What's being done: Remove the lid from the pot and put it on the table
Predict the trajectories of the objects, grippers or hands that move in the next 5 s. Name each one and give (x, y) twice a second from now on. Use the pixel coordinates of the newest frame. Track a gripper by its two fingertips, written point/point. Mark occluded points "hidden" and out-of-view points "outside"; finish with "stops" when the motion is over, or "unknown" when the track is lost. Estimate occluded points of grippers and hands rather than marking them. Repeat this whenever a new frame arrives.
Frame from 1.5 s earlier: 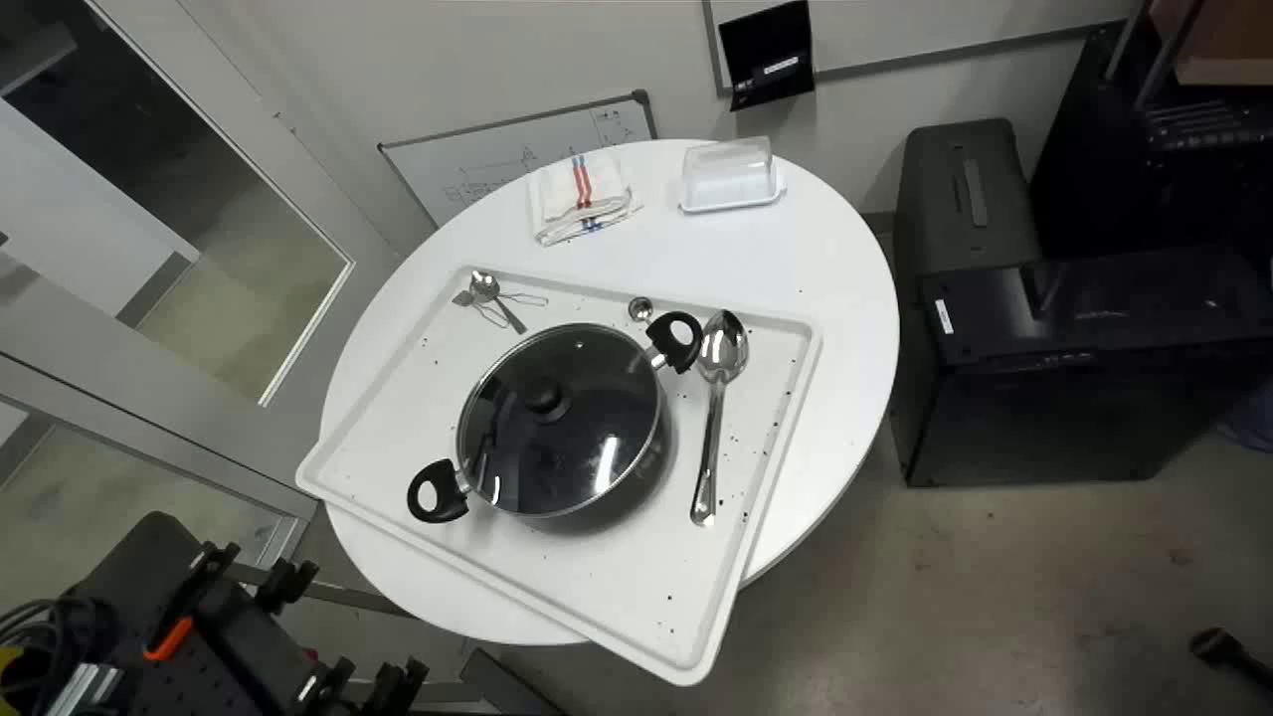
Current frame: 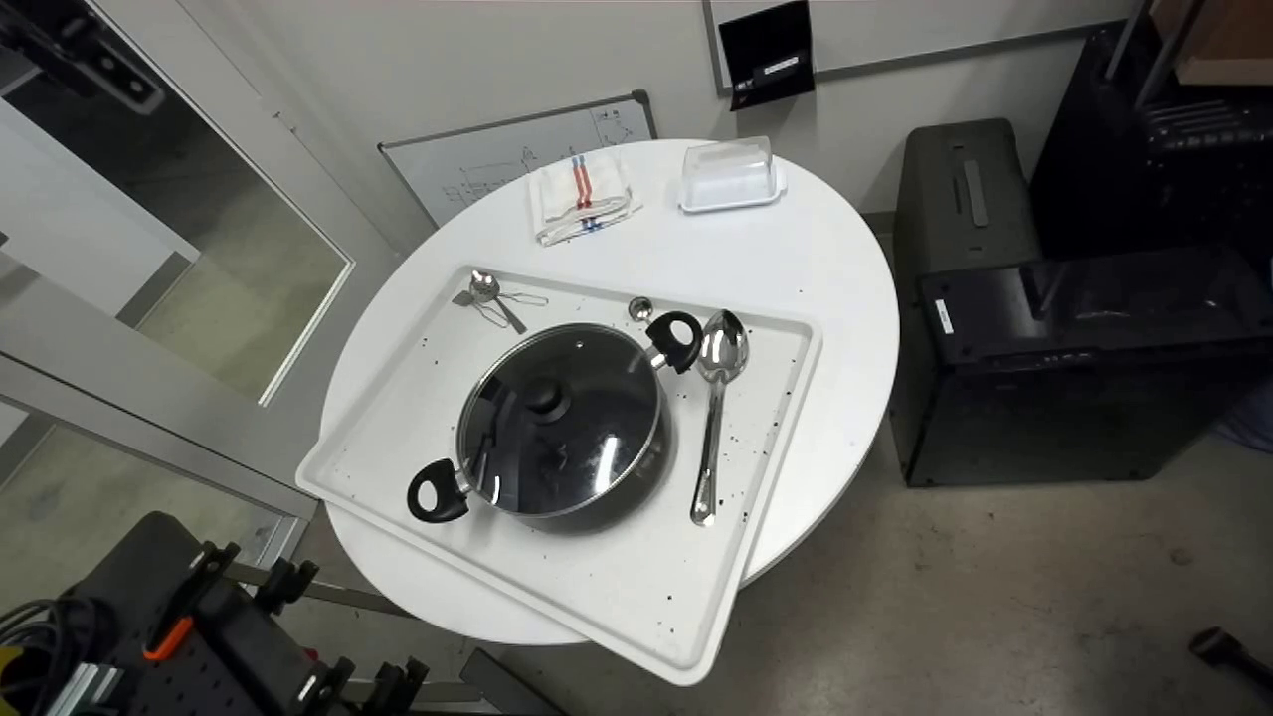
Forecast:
glass lid with black knob: (559, 420) (559, 420) (559, 420) (559, 420) (559, 420) (559, 420) (559, 420) (559, 420) (560, 417) (552, 392) (527, 355)
gripper: (158, 103)/(107, 92) (314, 213)/(274, 184) (412, 302)/(382, 261) (467, 381)/(444, 331) (503, 429)/(484, 374) (535, 421)/(514, 370) (545, 415)/(527, 365) (550, 423)/(535, 376) (552, 410)/(544, 383) (548, 395)/(538, 368) (516, 345)/(504, 321)

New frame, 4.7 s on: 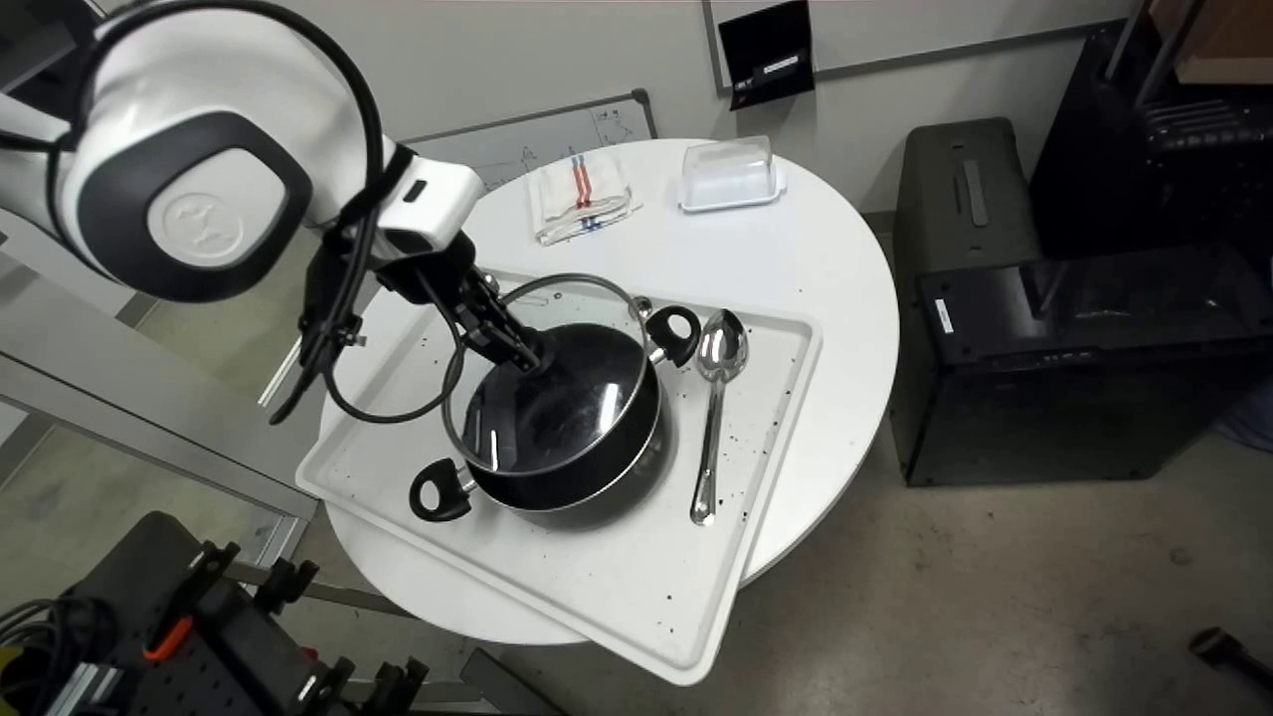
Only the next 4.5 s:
glass lid with black knob: (545, 374) (509, 344) (458, 331) (411, 330) (409, 349) (427, 379) (436, 401) (436, 408) stops
gripper: (534, 368)/(523, 341) (502, 335)/(488, 313) (448, 314)/(431, 302) (394, 310)/(377, 305) (401, 331)/(383, 328) (423, 362)/(406, 360) (432, 392)/(415, 388) (433, 397)/(415, 392) (438, 400)/(414, 392) (438, 394)/(404, 385)

